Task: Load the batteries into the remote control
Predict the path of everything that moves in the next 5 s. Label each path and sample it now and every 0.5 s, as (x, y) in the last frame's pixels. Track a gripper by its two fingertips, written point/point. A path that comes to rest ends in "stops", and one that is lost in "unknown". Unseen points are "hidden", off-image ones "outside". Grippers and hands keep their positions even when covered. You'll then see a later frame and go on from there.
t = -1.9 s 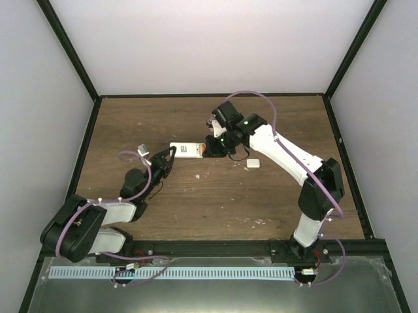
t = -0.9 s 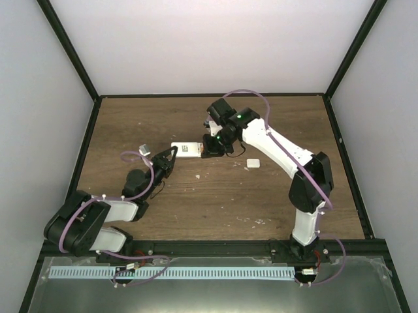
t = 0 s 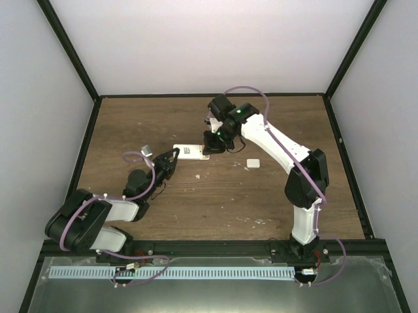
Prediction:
white remote control: (191, 152) (192, 153) (193, 152) (193, 153) (193, 154) (194, 153) (194, 154) (194, 156) (197, 163) (201, 164) (203, 165)
orange battery: (204, 152) (204, 153) (205, 152) (205, 154) (206, 154) (207, 154) (207, 154) (206, 156) (209, 163) (213, 166) (214, 168)
orange battery: hidden hidden hidden (208, 155) (208, 155) (209, 154) (210, 154) (209, 156) (212, 163) (216, 167) (218, 168)
robot's left gripper: (179, 151)/(179, 149) (180, 151)/(180, 150) (180, 151)/(180, 149) (181, 152)/(181, 150) (181, 153)/(181, 151) (181, 152)/(181, 151) (182, 153)/(181, 151) (180, 155)/(180, 153) (184, 161)/(184, 158) (189, 161)/(188, 159) (190, 162)/(190, 159)
robot's right gripper: (206, 153)/(207, 153) (206, 154)/(207, 154) (208, 155)/(209, 155) (208, 158)/(209, 158) (207, 156)/(210, 156) (205, 156)/(211, 156) (205, 135)/(221, 133) (216, 147)/(236, 147) (207, 151)/(221, 152) (208, 157)/(221, 157) (209, 162)/(220, 162)

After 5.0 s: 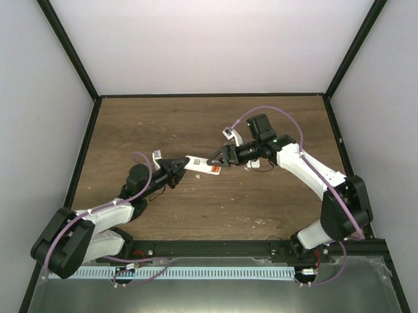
orange battery: (214, 168) (216, 164) (217, 164) (218, 164) (218, 164) (219, 164) (219, 163) (218, 160) (216, 159) stops
orange battery: (217, 168) (219, 164) (220, 164) (220, 164) (221, 164) (221, 164) (221, 164) (221, 161) (219, 159) stops

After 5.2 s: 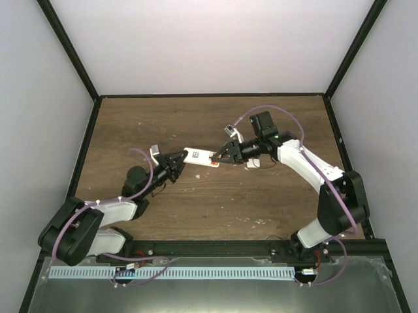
white remote control: (202, 157) (202, 158) (199, 157) (193, 156) (191, 161) (194, 159) (195, 163) (194, 166) (194, 167) (198, 169) (201, 176)
orange battery: (214, 160) (214, 160) (211, 159) (206, 157) (203, 163) (205, 163) (206, 167) (204, 170) (204, 170) (208, 174) (210, 181)
orange battery: (217, 160) (217, 160) (214, 160) (208, 158) (206, 164) (208, 164) (209, 168) (206, 171) (207, 171) (210, 174) (212, 183)
robot's left gripper: (189, 154)/(188, 152) (189, 154)/(188, 152) (189, 154)/(189, 152) (182, 152)/(181, 150) (179, 156)/(179, 154) (184, 156)/(185, 154) (183, 157)/(184, 155) (183, 161)/(184, 159) (184, 161)/(185, 159) (188, 161)/(189, 160) (192, 168)/(193, 167)
robot's right gripper: (213, 159)/(218, 160) (213, 160)/(217, 161) (214, 161)/(217, 162) (223, 149)/(238, 149) (245, 149)/(266, 149) (249, 158)/(269, 160) (246, 163)/(265, 163) (246, 163)/(263, 163) (248, 163)/(262, 162) (246, 163)/(257, 161) (227, 172)/(236, 166)

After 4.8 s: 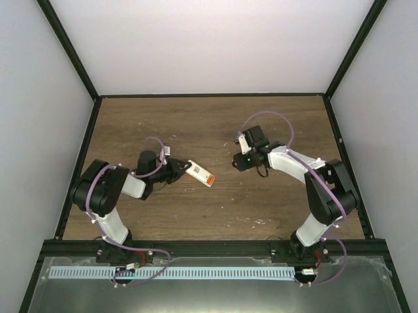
white remote control: (200, 173) (202, 179) stops
white battery cover: hidden (223, 176) (219, 181) (216, 186) (213, 187) (212, 187) stops
orange battery: (210, 179) (211, 185) (211, 186) (211, 187) hidden hidden hidden hidden hidden hidden hidden
orange battery: (212, 180) (213, 187) (213, 188) (213, 188) hidden hidden hidden hidden hidden hidden hidden
robot's right gripper: (234, 164)/(244, 160) (220, 177)/(228, 170) (213, 184)/(219, 177) (212, 187)/(218, 180) (210, 188)/(217, 180) (209, 189)/(215, 181) (208, 190)/(215, 182) (210, 192)/(216, 184) (209, 193)/(216, 185) (207, 195)/(216, 186) (204, 192)/(215, 179)

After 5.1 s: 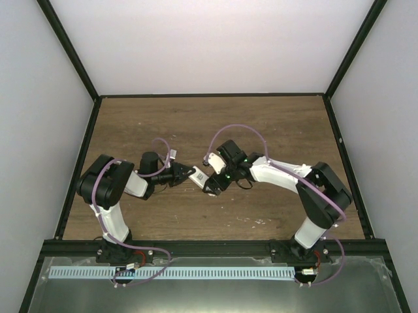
robot's right gripper: (204, 190)/(215, 176) (211, 185)/(221, 175) (214, 187)/(222, 179) (214, 189)/(221, 182) (212, 190)/(219, 183) (210, 189)/(217, 184) (209, 189)/(217, 184) (210, 187)/(216, 182) (210, 187)/(214, 182) (210, 186)/(215, 181) (214, 184)/(221, 178)

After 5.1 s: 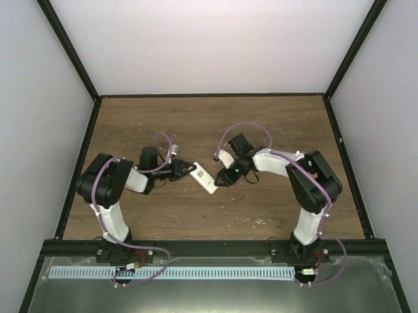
robot's left gripper: (195, 168)/(196, 167) (196, 170)/(197, 169) (196, 170)/(197, 169) (196, 170)/(197, 169) (193, 171)/(194, 170) (193, 170)/(194, 169) (195, 163)/(195, 162) (202, 163)/(202, 162) (204, 165)/(204, 164) (205, 164)/(205, 163) (203, 161)/(204, 160)
robot's right gripper: (216, 183)/(223, 176) (217, 182)/(224, 176) (214, 190)/(219, 186) (213, 190)/(217, 186) (211, 188)/(215, 184) (210, 183)/(218, 177) (216, 165)/(228, 156) (213, 175)/(221, 167) (212, 181)/(216, 177) stops

